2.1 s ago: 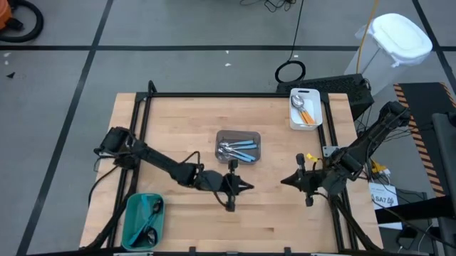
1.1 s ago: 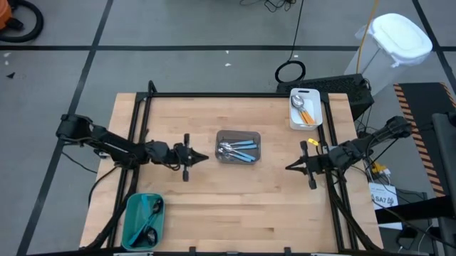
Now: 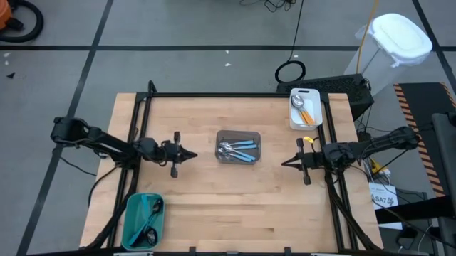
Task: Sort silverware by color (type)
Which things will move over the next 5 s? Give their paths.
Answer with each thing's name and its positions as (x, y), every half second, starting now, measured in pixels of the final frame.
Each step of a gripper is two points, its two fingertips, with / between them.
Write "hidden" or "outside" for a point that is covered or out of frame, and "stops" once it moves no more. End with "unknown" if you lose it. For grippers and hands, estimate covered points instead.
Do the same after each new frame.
robot's left gripper: (197, 155)/(197, 156) (192, 156)/(192, 156) (186, 156)/(186, 156) (183, 155)/(183, 155) (183, 155)/(183, 155) (183, 155)/(183, 155) (182, 156)/(182, 156) (179, 153)/(179, 153) stops
robot's right gripper: (281, 165)/(281, 165) (281, 162)/(281, 162) (281, 161)/(281, 161) (281, 161)/(281, 161) (283, 158)/(283, 158) (286, 158)/(286, 158) stops

